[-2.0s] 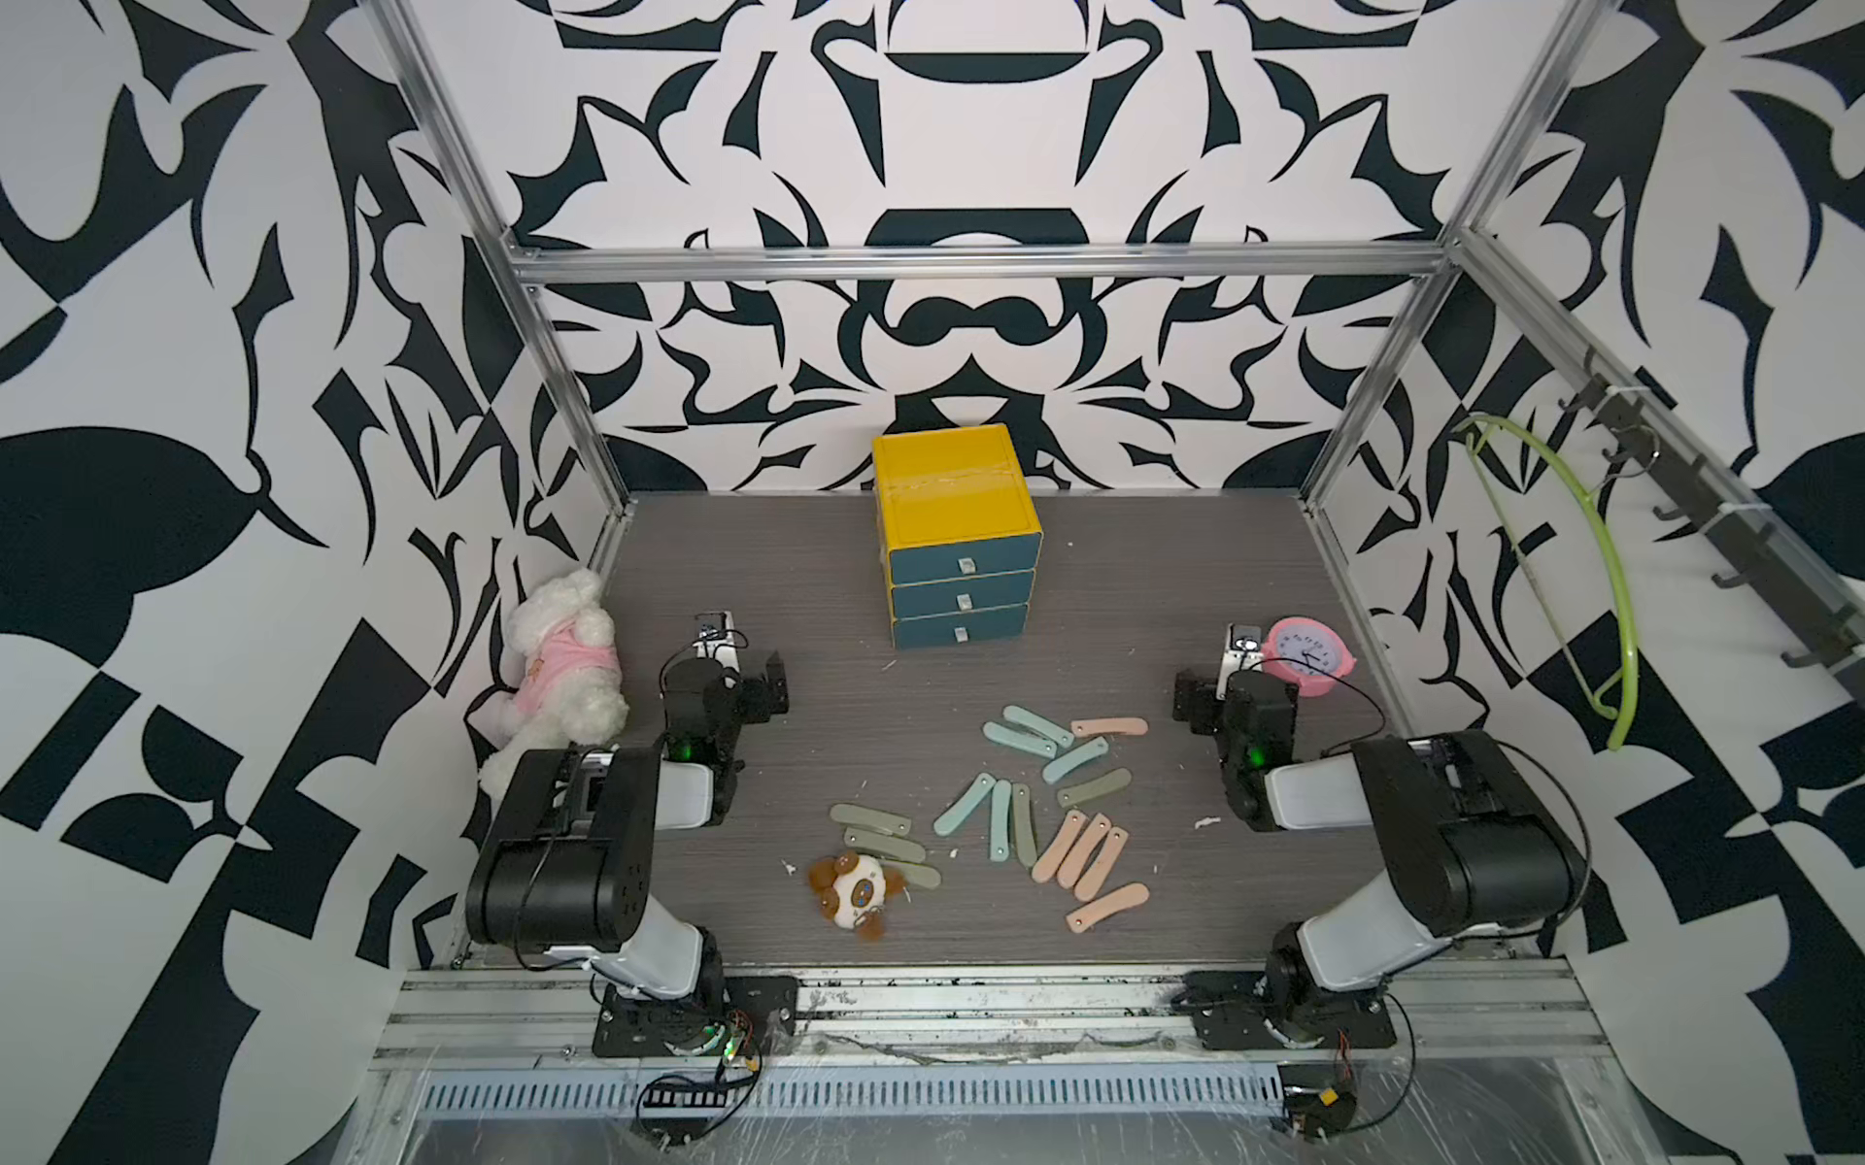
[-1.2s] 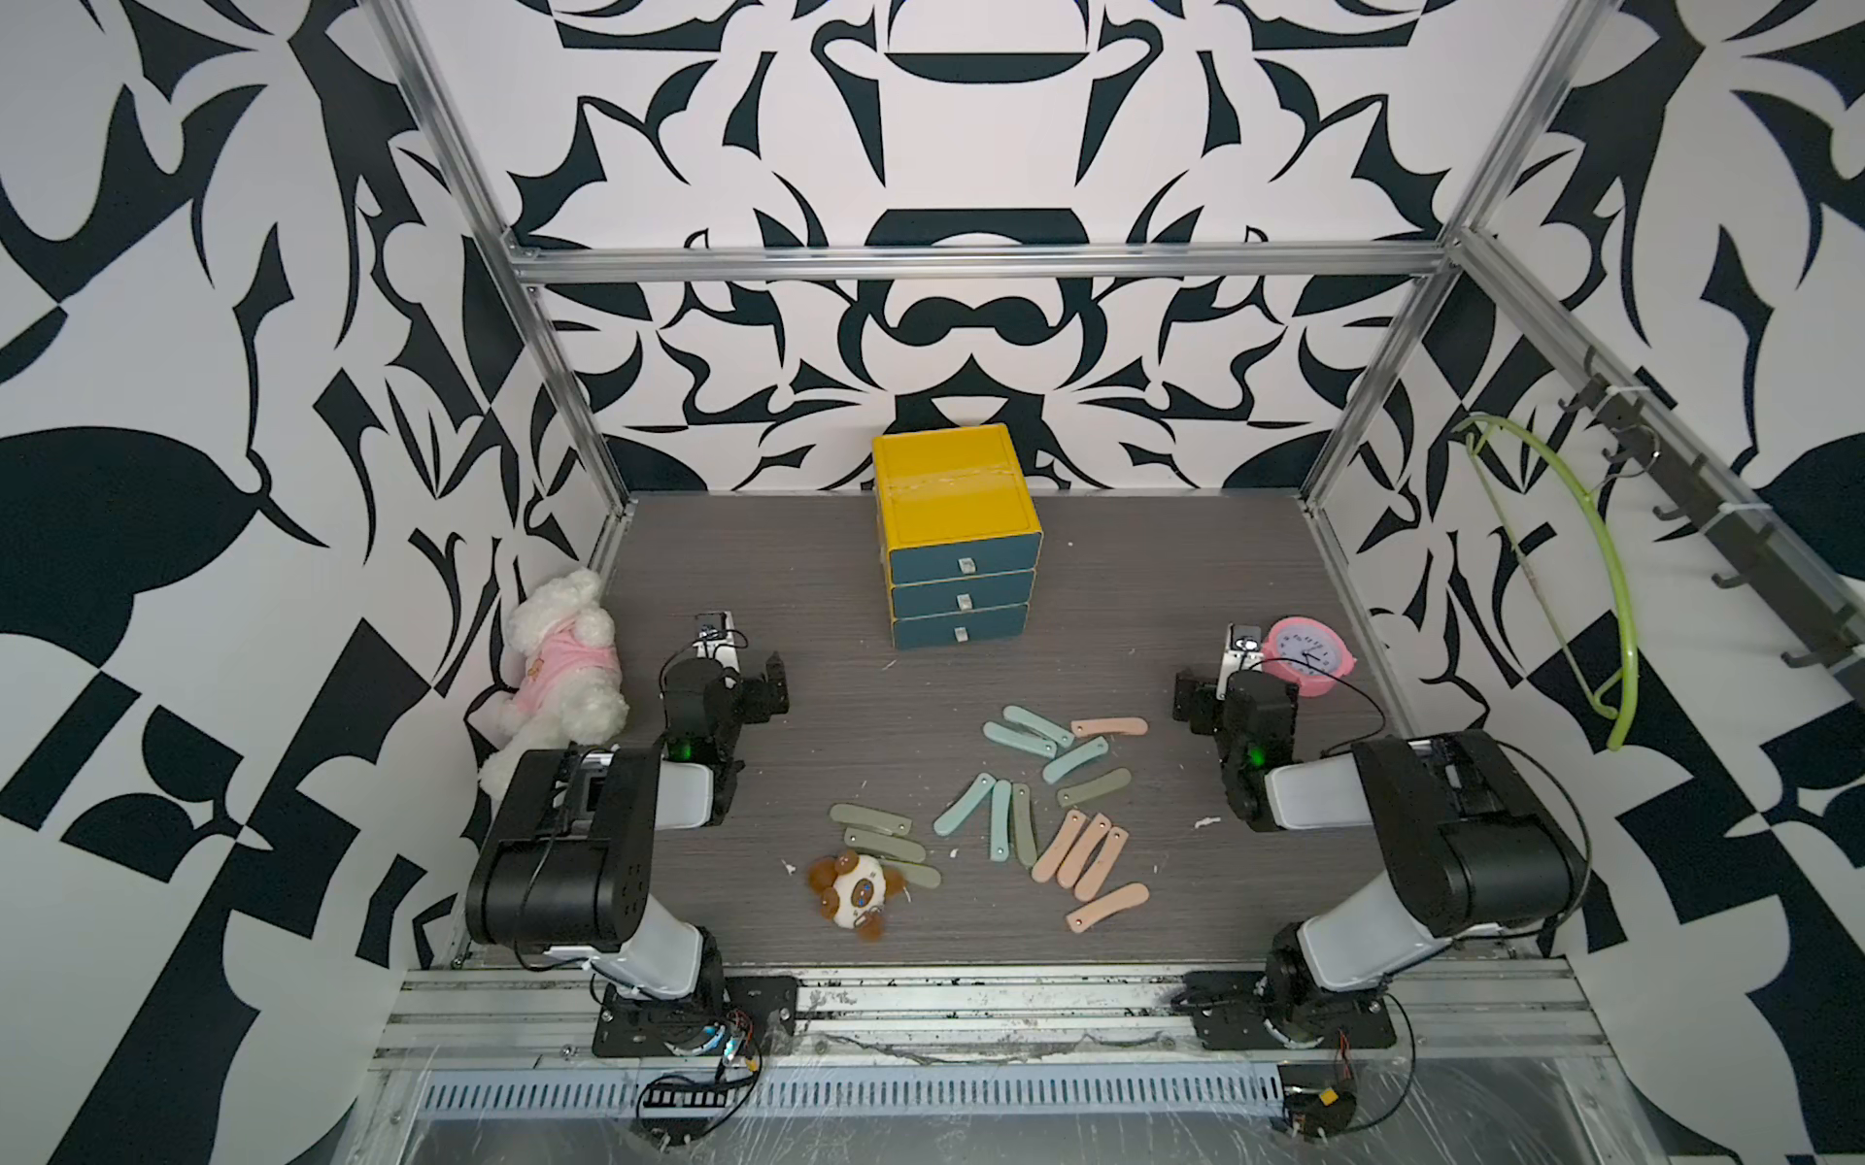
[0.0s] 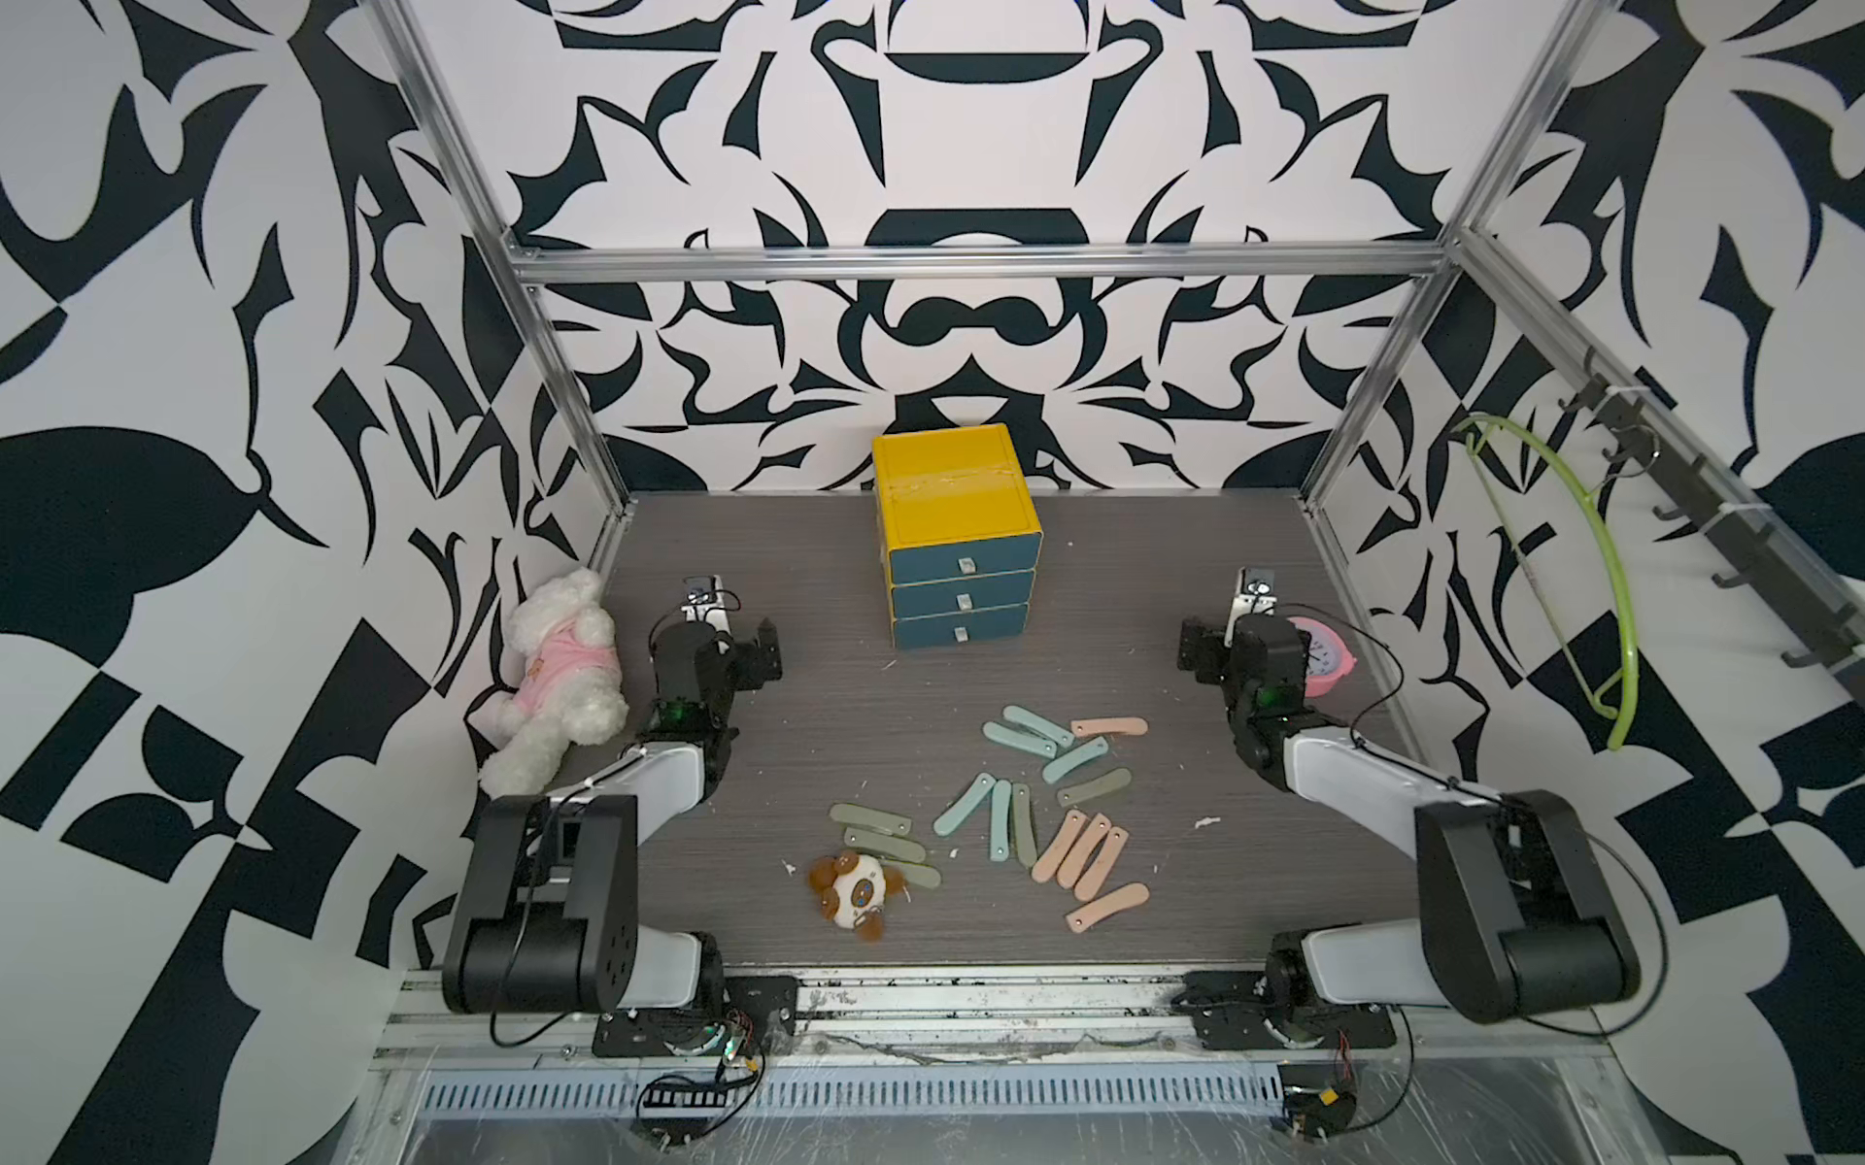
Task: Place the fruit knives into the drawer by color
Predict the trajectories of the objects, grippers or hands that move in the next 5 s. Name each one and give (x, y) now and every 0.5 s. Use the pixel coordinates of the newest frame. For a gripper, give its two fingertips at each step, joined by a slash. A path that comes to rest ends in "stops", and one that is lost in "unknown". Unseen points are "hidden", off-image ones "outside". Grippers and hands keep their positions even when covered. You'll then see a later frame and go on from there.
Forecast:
yellow drawer cabinet: (956, 536) (956, 536) (956, 536) (957, 536) (961, 536) (935, 546) (893, 567) (868, 577) stops
teal drawer: (959, 524) (959, 524) (959, 524) (960, 524) (966, 524) (942, 534) (907, 552) (883, 562) stops
robot's left gripper: (694, 627)/(768, 621) (682, 579)/(730, 530) (801, 527)/(821, 505) (849, 554)/(869, 536) (874, 572)/(894, 556) (863, 619)/(884, 603) (835, 658)/(859, 641) (812, 666)/(839, 645) (778, 643)/(811, 617) (770, 598)/(820, 560) (794, 582)/(836, 546)
robot's right gripper: (1195, 621)/(1273, 629) (1201, 593)/(1270, 626) (1120, 546)/(1152, 565) (1051, 509)/(1078, 531) (1017, 523)/(1043, 543) (994, 527)/(1020, 545) (948, 534)/(973, 551) (939, 532)/(968, 551) (1041, 458)/(1069, 484) (954, 569)/(981, 585) (931, 587)/(947, 606)

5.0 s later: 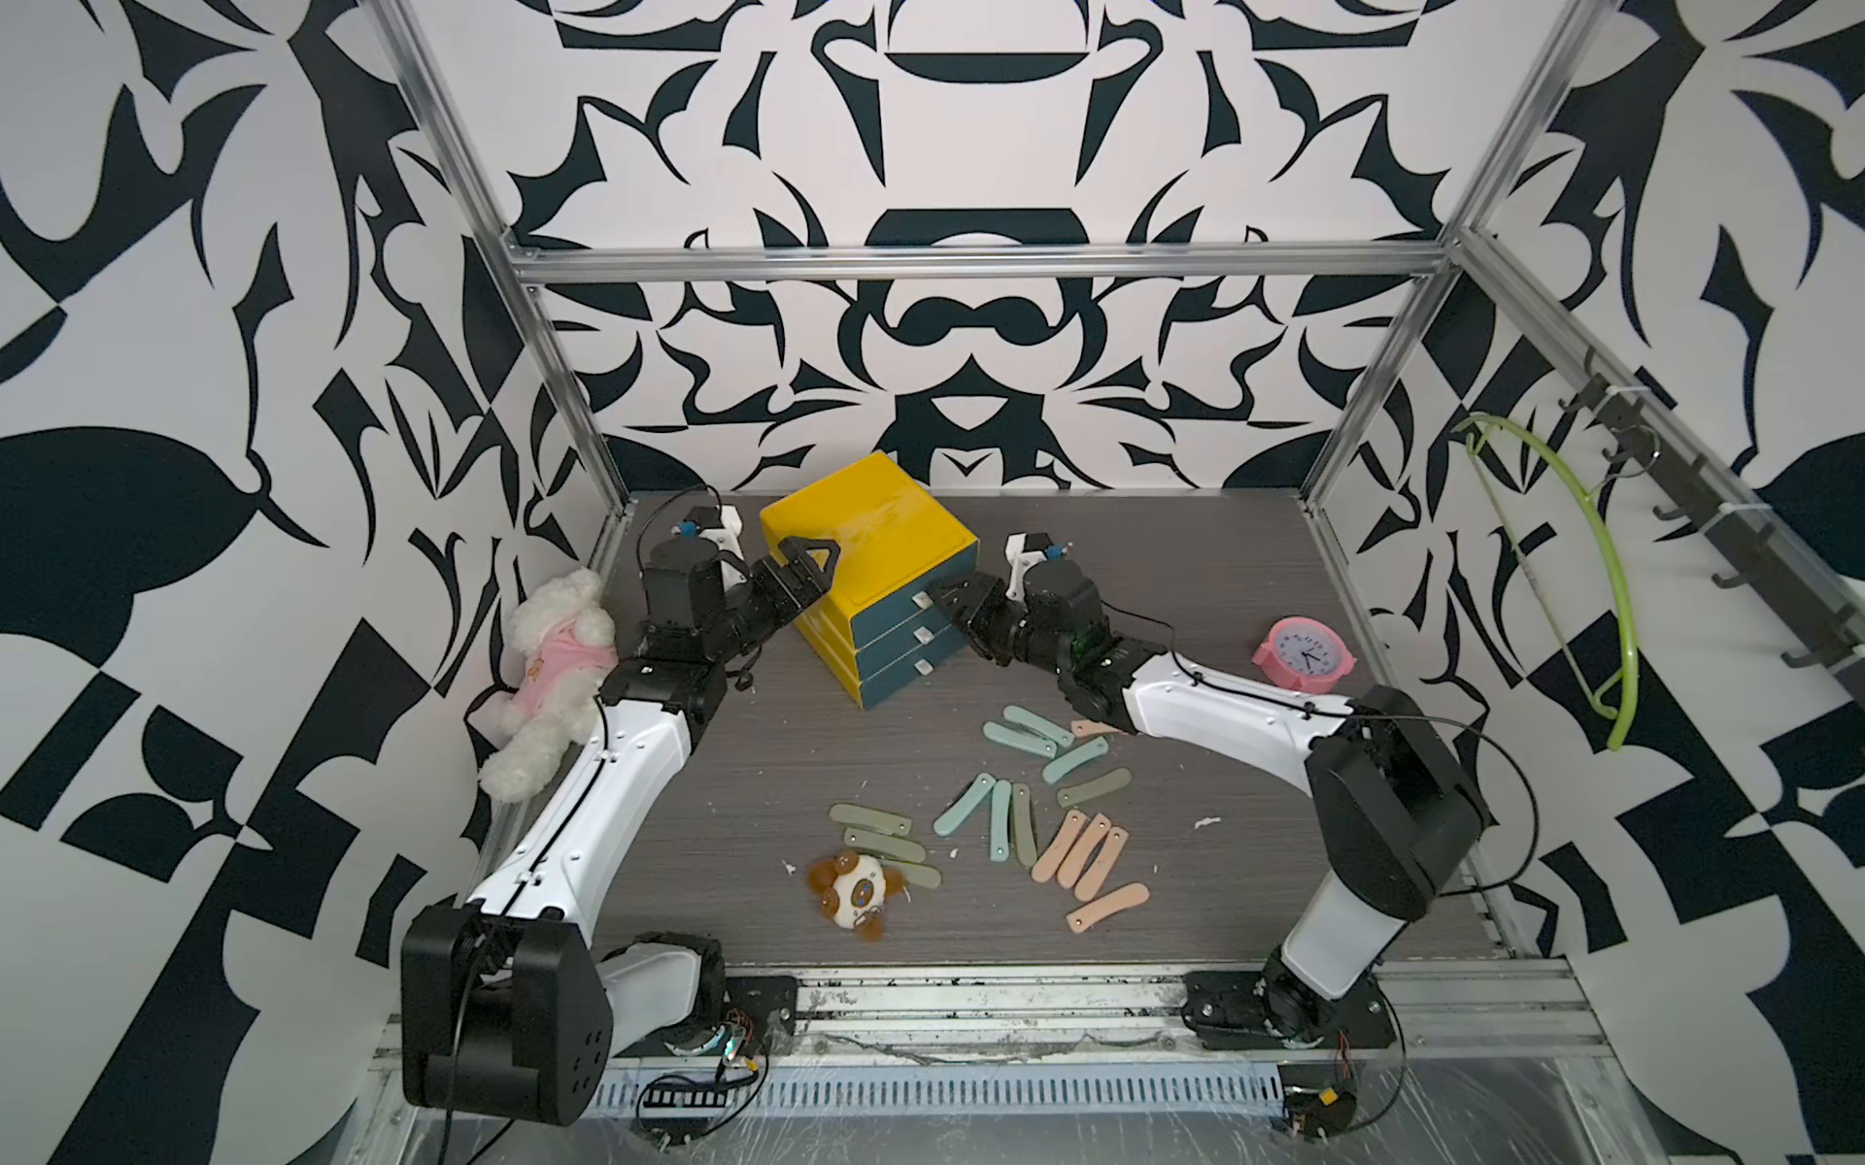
teal drawer: (883, 562) (877, 559) (885, 574) (896, 589) (918, 609) stops
robot's left gripper: (794, 582)/(836, 546) (797, 585)/(838, 550) (800, 584)/(840, 550) (801, 587)/(840, 551) (801, 588)/(840, 550) (792, 571)/(838, 531) (795, 618)/(844, 594) (807, 667)/(856, 639) stops
robot's right gripper: (931, 587)/(947, 606) (916, 586)/(921, 594) (903, 578)/(903, 579) (937, 614)/(938, 614) (956, 645)/(962, 651) (982, 666)/(1012, 686) (1079, 798)/(1125, 810) (1088, 780)/(1130, 797) (1082, 774)/(1116, 795) (1102, 776)/(1114, 782) (1118, 731)/(1120, 732)

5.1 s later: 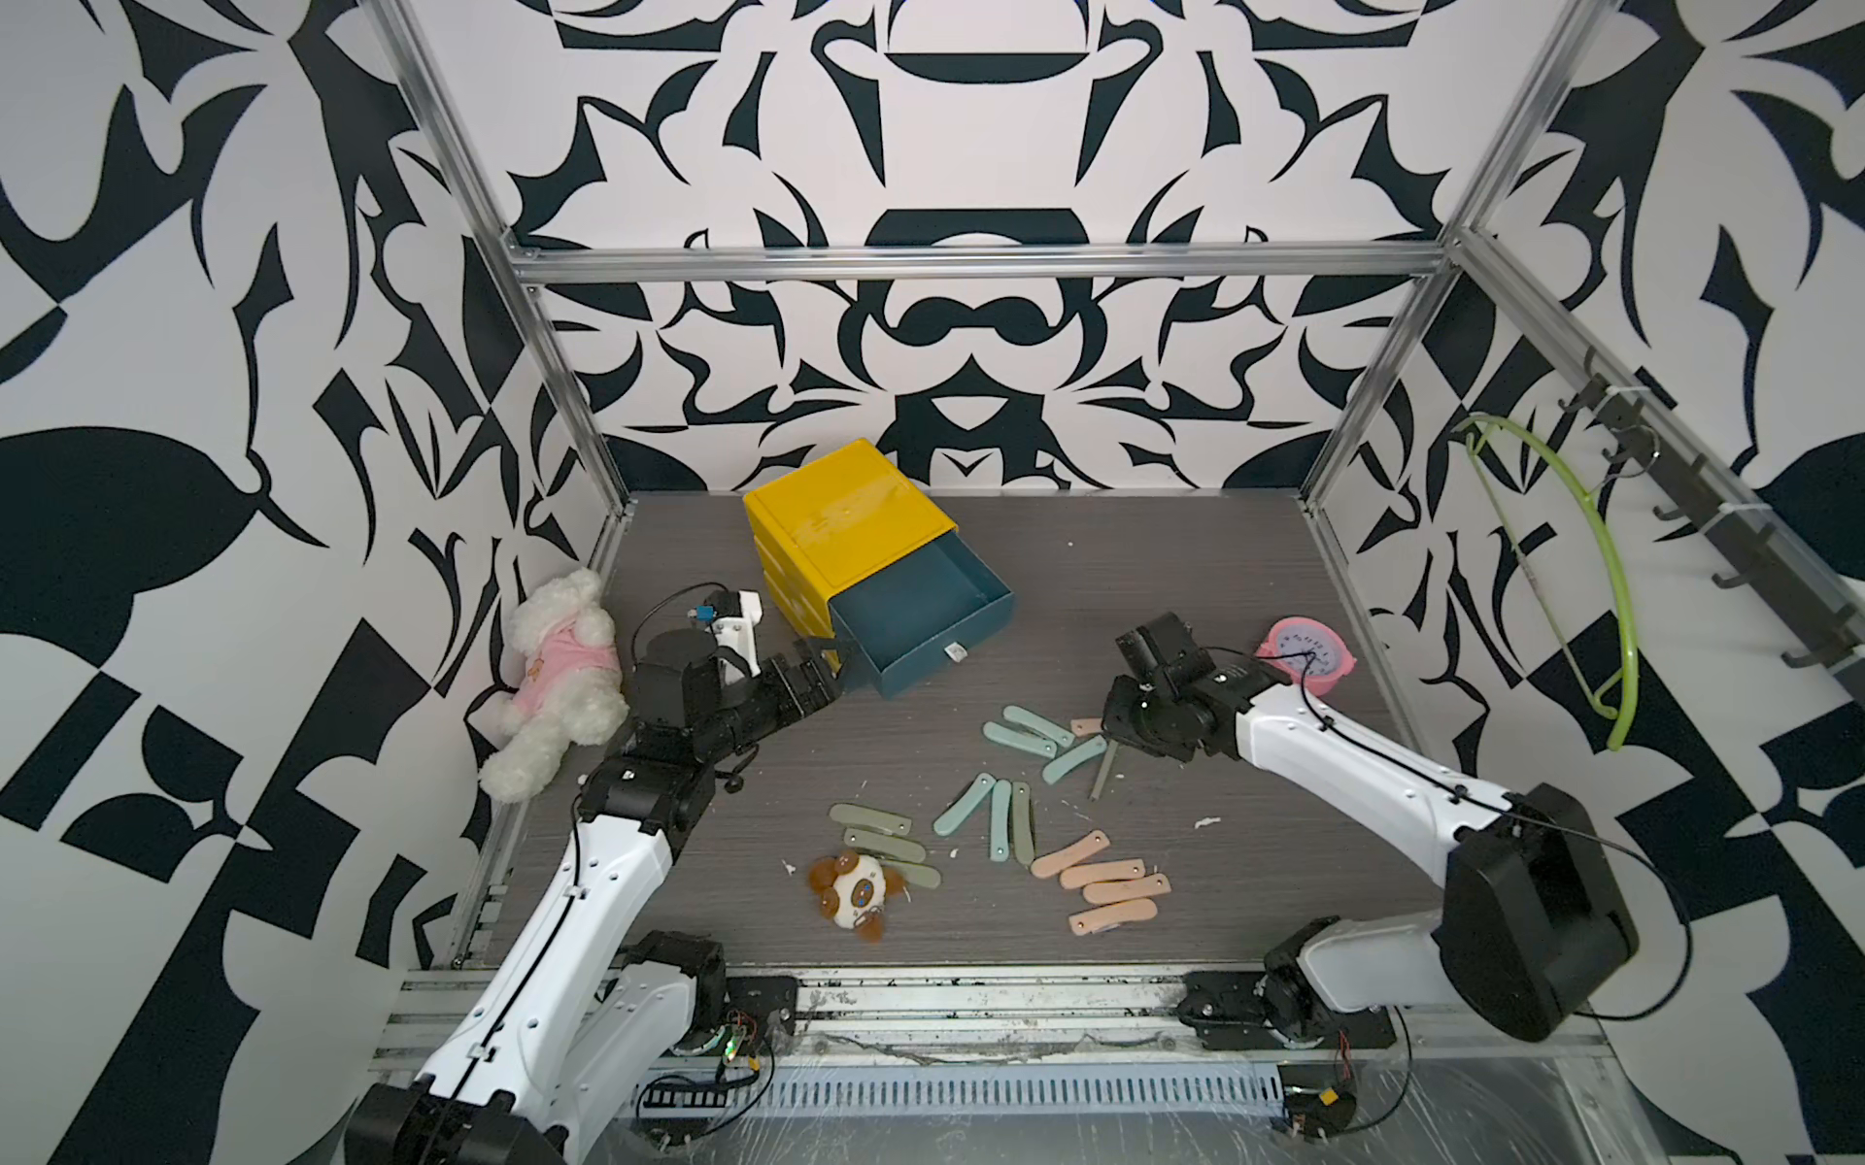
olive green fruit knife: (1104, 766) (1104, 766) (1107, 736) (1085, 673) (958, 588) (928, 578) (922, 587) stops
robot's left gripper: (808, 674)/(857, 647) (808, 677)/(857, 650) (808, 677)/(857, 650) (807, 677)/(857, 650) (805, 678)/(854, 652) (802, 676)/(852, 650) (796, 638)/(849, 617) (890, 666)/(946, 672) (981, 791)/(1036, 812) (1008, 832)/(1055, 849) (1018, 848)/(1068, 867)
robot's right gripper: (1116, 723)/(1128, 728) (1091, 759)/(1117, 769) (1102, 772)/(1109, 774) (1086, 652)/(1093, 654) (927, 557)/(934, 557) (905, 559)/(935, 559) (954, 535)/(989, 534) (1061, 663)/(1097, 663) (1118, 744)/(1156, 748) (1143, 759)/(1181, 764) (1158, 763)/(1196, 768)

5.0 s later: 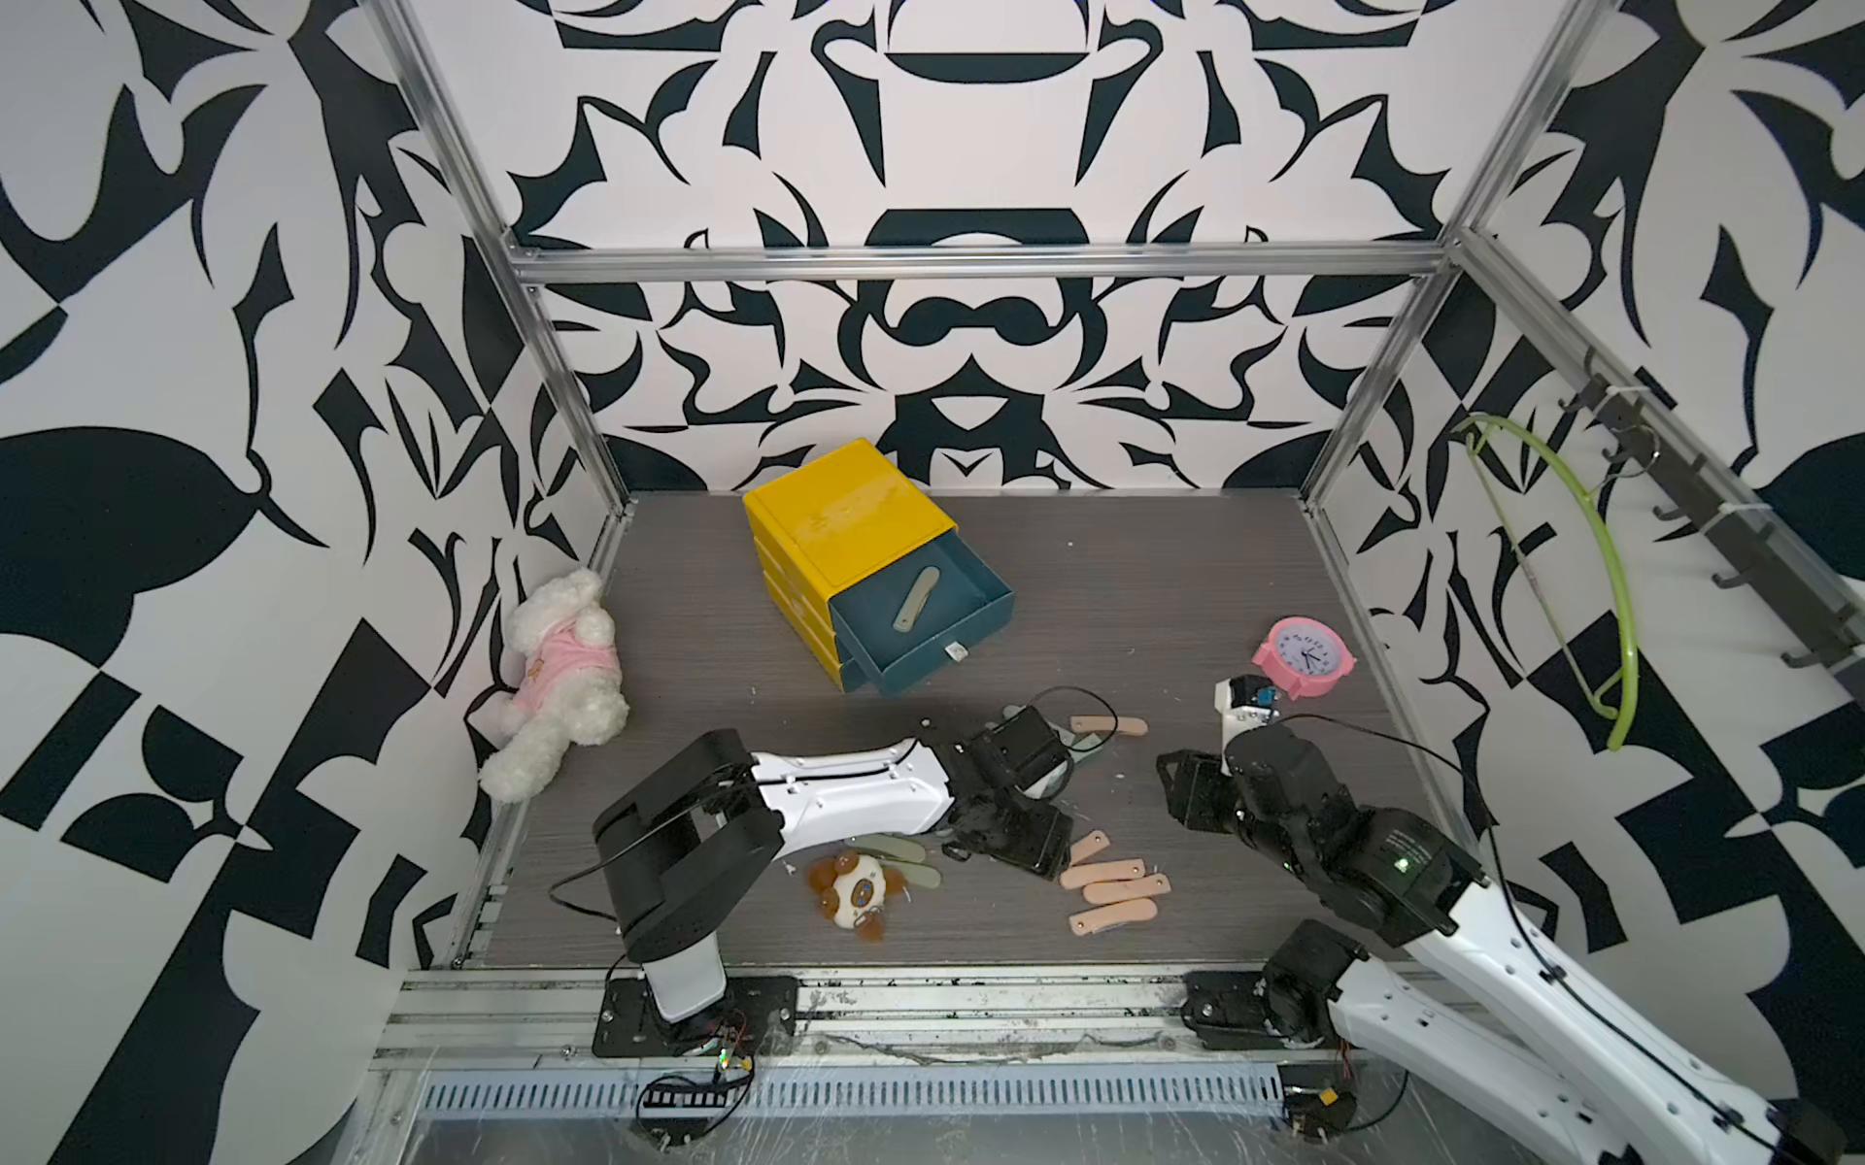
robot's left gripper: (1018, 848)/(1068, 867) (1012, 859)/(1060, 877) (1019, 816)/(1061, 833) (1020, 806)/(1059, 832) (1029, 808)/(1051, 825) (1029, 806)/(1050, 822) (1033, 785)/(1070, 808) (1023, 813)/(1063, 833) (1022, 816)/(1058, 836) (1023, 815)/(1044, 829) (1022, 814)/(1042, 828)
robot's right gripper: (1158, 763)/(1196, 768) (1164, 764)/(1204, 770) (1165, 763)/(1206, 769) (1167, 762)/(1209, 768) (1174, 763)/(1216, 769) (1176, 764)/(1218, 770) (1176, 764)/(1218, 770) (1181, 765)/(1223, 771) stops

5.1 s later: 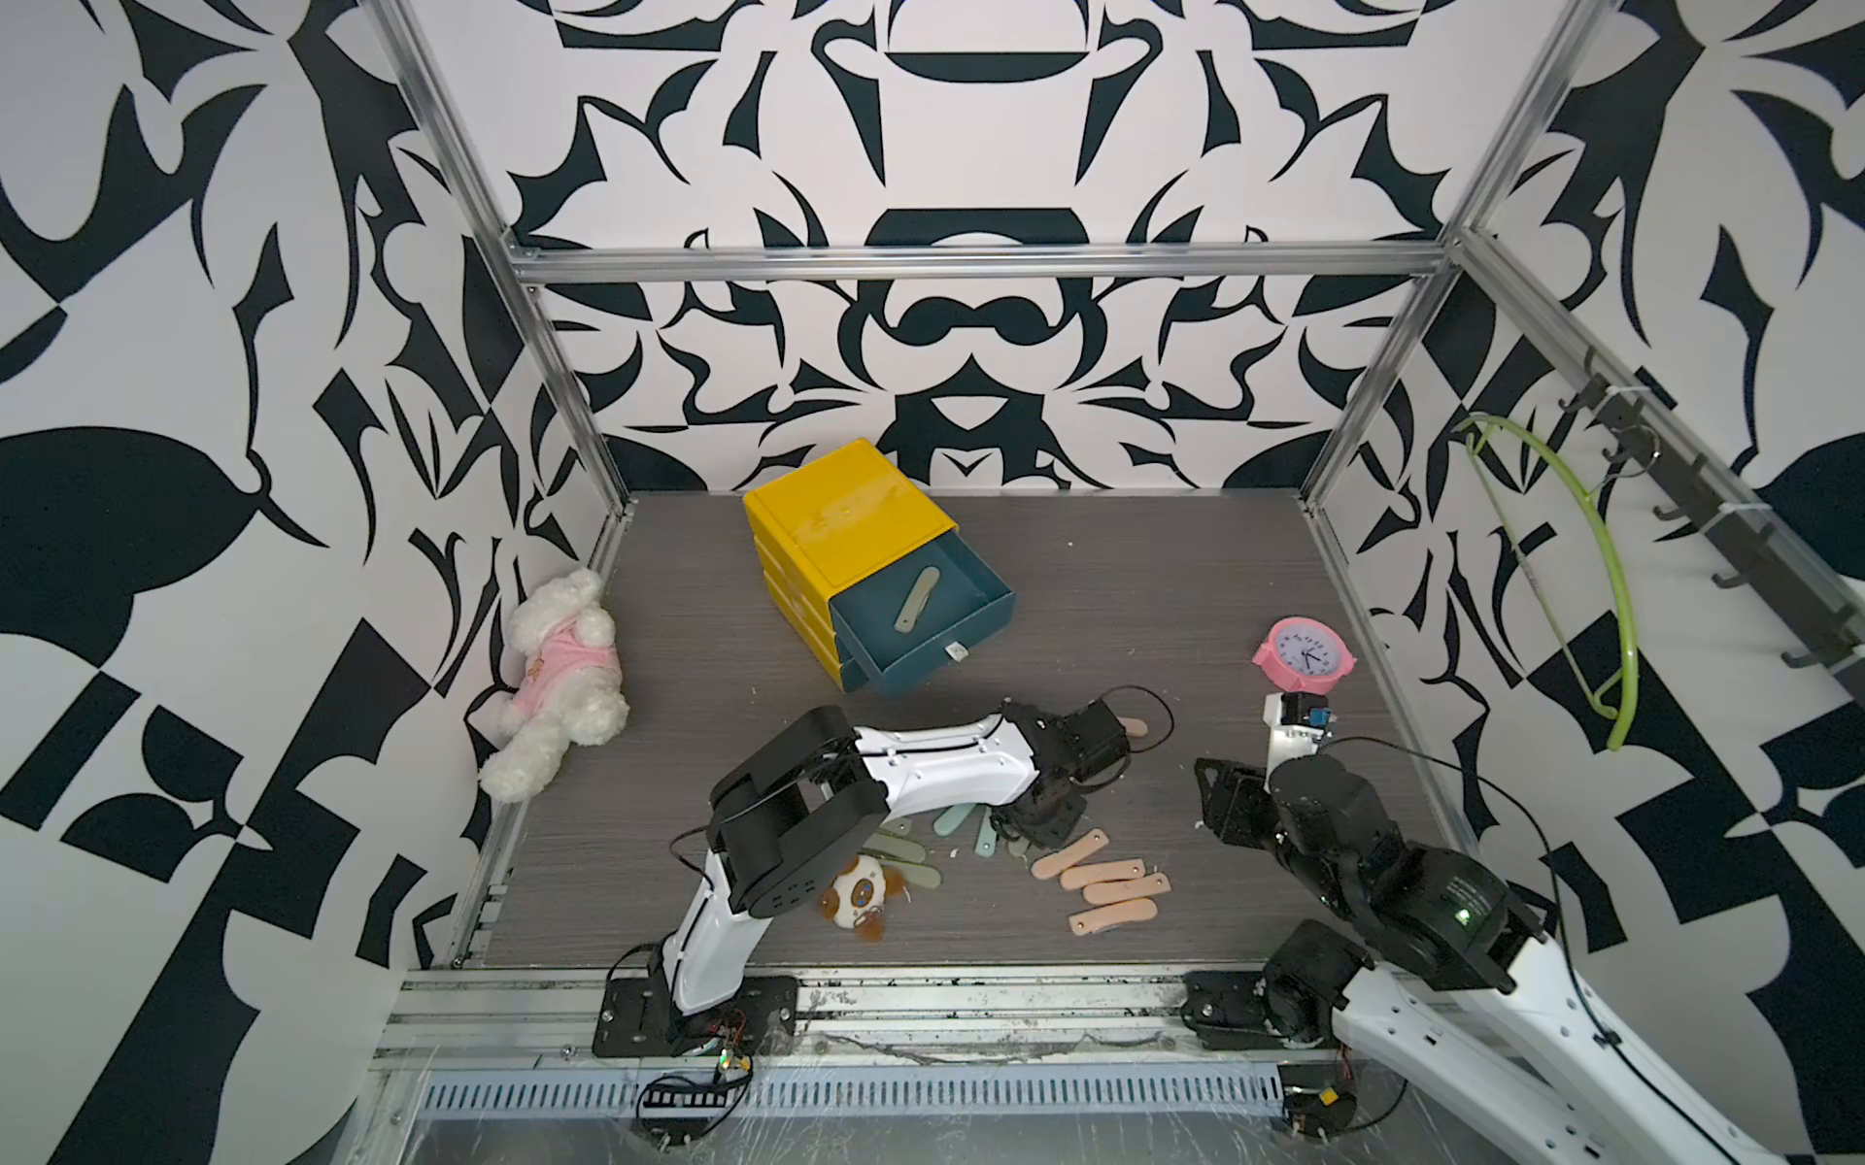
olive green fruit knife: (1026, 818) (1027, 814) (1029, 763) (981, 666) (938, 597) (938, 611) stops
robot's left gripper: (1022, 815)/(1041, 827) (1019, 806)/(1037, 818) (1029, 757)/(1049, 768) (971, 609)/(994, 617) (914, 579)/(949, 586) (873, 559)/(955, 568) (811, 621)/(896, 621) (768, 617)/(856, 610) stops
robot's right gripper: (1194, 766)/(1236, 773) (1195, 765)/(1237, 773) (1195, 765)/(1238, 773) (1195, 764)/(1238, 772) (1186, 766)/(1230, 773) (1127, 782)/(1165, 783) (982, 861)/(1013, 840) (920, 896)/(945, 867) (920, 898)/(940, 870) (925, 890)/(935, 875) (928, 882)/(938, 867)

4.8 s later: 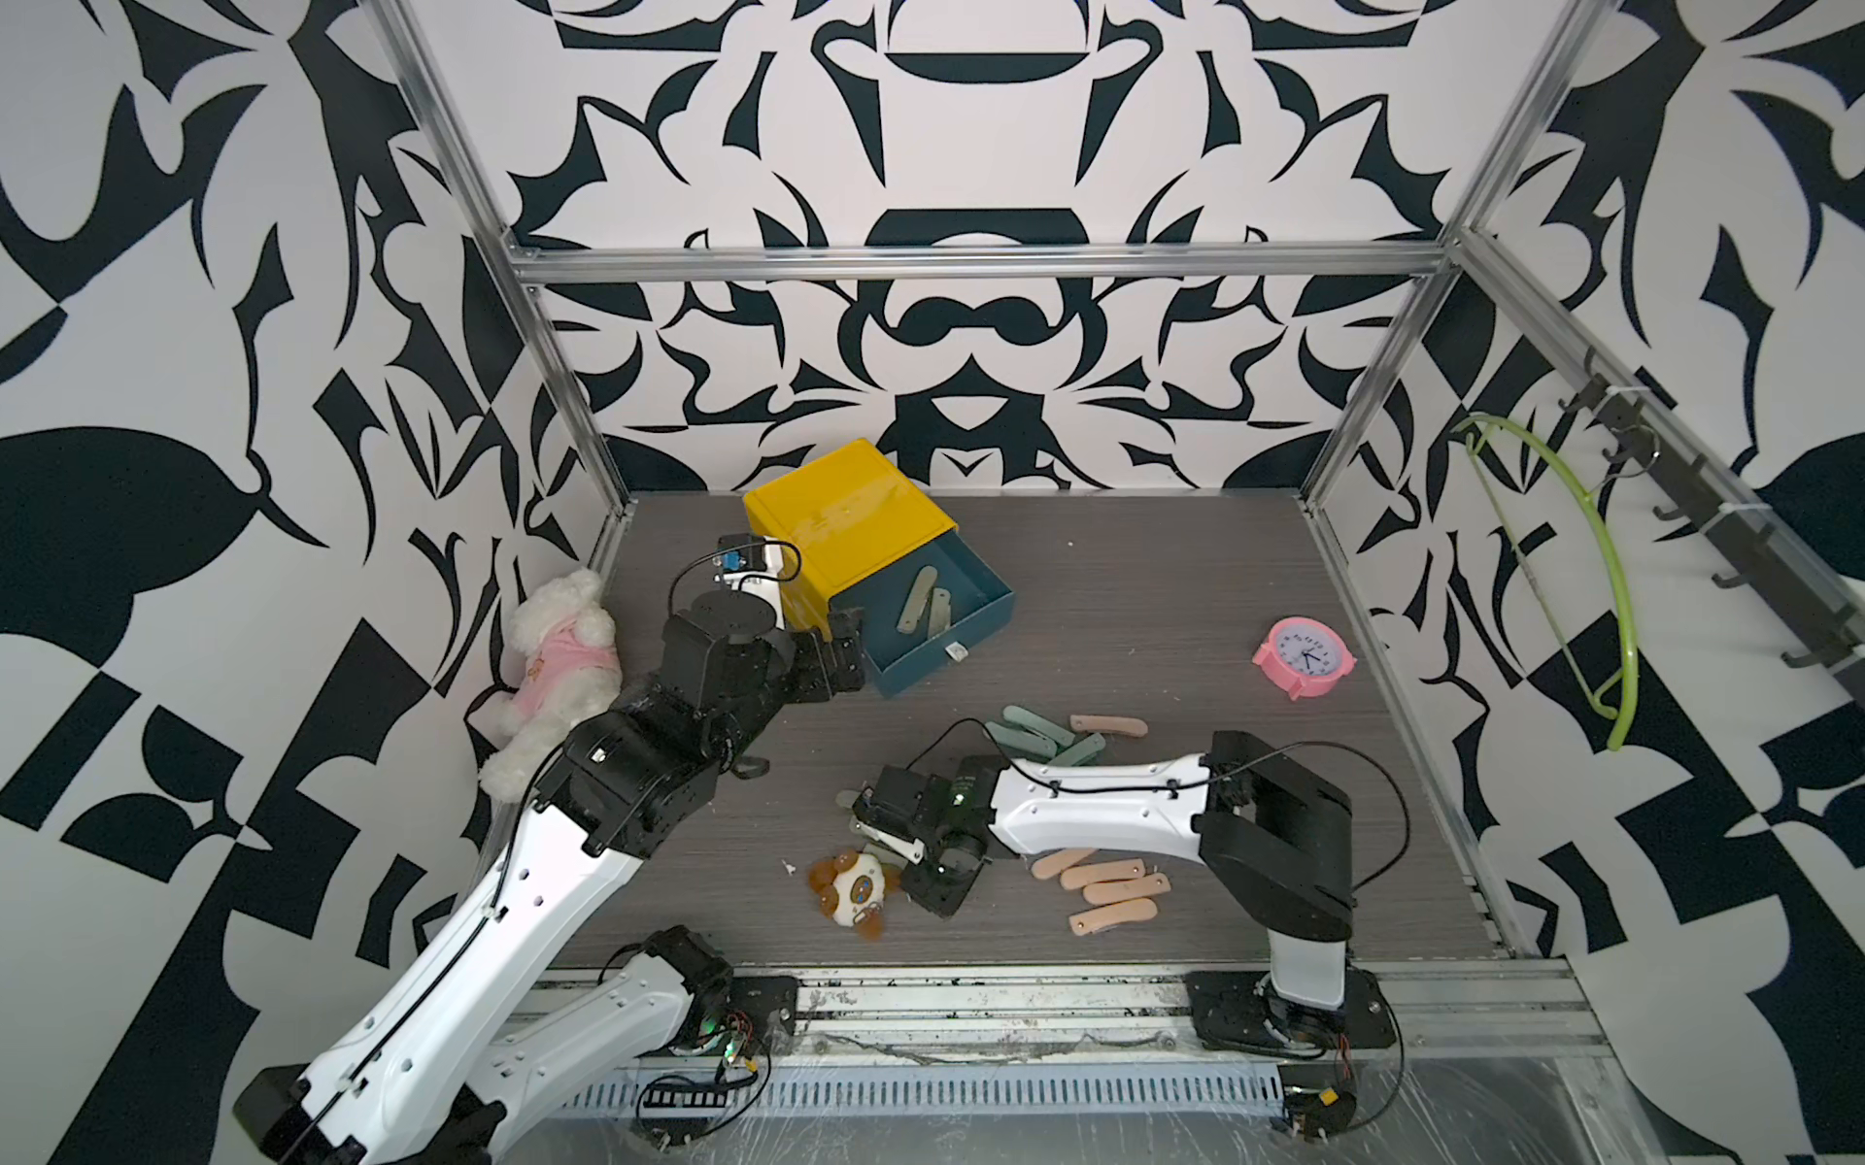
olive green fruit knife: (892, 856) (923, 817) (980, 736) (964, 590) (934, 568) (922, 596) stops
robot's left gripper: (775, 621)/(863, 615) (780, 637)/(865, 630) (795, 685)/(875, 675) (793, 702)/(871, 688) (796, 704)/(874, 690) (800, 705)/(877, 692) (807, 715)/(884, 702) (842, 805)/(898, 790) (848, 822)/(898, 804) (868, 792)/(910, 780) (889, 806)/(934, 804)
robot's right gripper: (929, 894)/(939, 879) (948, 867)/(959, 853) (1027, 787)/(1040, 779) (974, 624)/(988, 621) (944, 600)/(963, 596) (933, 579)/(964, 572) (1018, 681)/(1046, 673) (1071, 734)/(1100, 730) (1084, 739)/(1114, 735) (1094, 741)/(1124, 738) (1097, 749)/(1128, 746)

